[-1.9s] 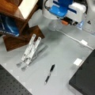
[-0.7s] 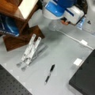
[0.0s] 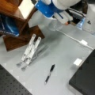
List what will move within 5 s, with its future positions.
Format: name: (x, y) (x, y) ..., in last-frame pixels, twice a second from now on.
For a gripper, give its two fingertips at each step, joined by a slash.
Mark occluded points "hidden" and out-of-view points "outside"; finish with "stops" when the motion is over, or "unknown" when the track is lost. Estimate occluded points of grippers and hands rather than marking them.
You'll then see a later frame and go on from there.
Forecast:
cream-colored book: (29, 4) (29, 4) (29, 4) (29, 4) (29, 4) (29, 4) (29, 4) (29, 4) (28, 3) (29, 4) (31, 8)
gripper: (41, 5)/(52, 16) outside/(49, 10) outside/(49, 6) outside/(48, 2) outside outside outside/(44, 1) outside outside outside outside/(39, 0)

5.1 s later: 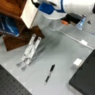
cream-colored book: (31, 9) (31, 16) (30, 23) (29, 30) (28, 36) (28, 40) (28, 43) (29, 44) (32, 42) (36, 40) (35, 38)
gripper: (39, 1)/(40, 1) (42, 7)/(43, 8) (39, 17)/(40, 18) (37, 27)/(37, 28) (37, 31)/(37, 31) (36, 36)/(36, 36) (36, 40)/(36, 40) (37, 40)/(37, 40) (41, 40)/(42, 40) (45, 38)/(46, 38) (45, 36)/(45, 36)

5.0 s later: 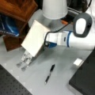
cream-colored book: (35, 38) (34, 40) (34, 41) (33, 42) stops
gripper: (45, 36)/(45, 36) (43, 36)/(44, 36) (40, 36)/(45, 37) (40, 35)/(48, 36) (47, 29)/(55, 32) (54, 27)/(62, 32) (61, 26)/(70, 34) (65, 23)/(74, 32) (68, 25)/(78, 33) (75, 24)/(85, 31) (77, 23)/(88, 30)

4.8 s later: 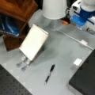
gripper: (77, 23)/(87, 30) (78, 23)/(88, 30) (78, 26)/(87, 31) (82, 29)/(83, 30) (83, 31)/(83, 32) (83, 33)/(83, 33) (82, 37)/(82, 37) (79, 38)/(79, 38) (78, 39)/(78, 39) (78, 41)/(78, 41) (77, 42)/(77, 42)

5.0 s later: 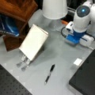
gripper: (77, 42)/(77, 42) (77, 41)/(77, 41) (78, 37)/(78, 37) (82, 31)/(82, 31) (84, 32)/(84, 32) (83, 36)/(83, 36) (83, 38)/(83, 38) (83, 40)/(83, 40) (83, 41)/(83, 41) (81, 43)/(81, 43) (78, 43)/(78, 43)

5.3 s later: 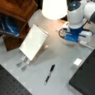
gripper: (77, 42)/(77, 42) (79, 38)/(79, 38) (80, 36)/(80, 36) (82, 34)/(82, 34) (82, 34)/(83, 34) (78, 35)/(78, 35) (75, 37)/(75, 37) (71, 43)/(71, 43) (68, 48)/(68, 48) (70, 51)/(70, 51) (71, 53)/(71, 53)

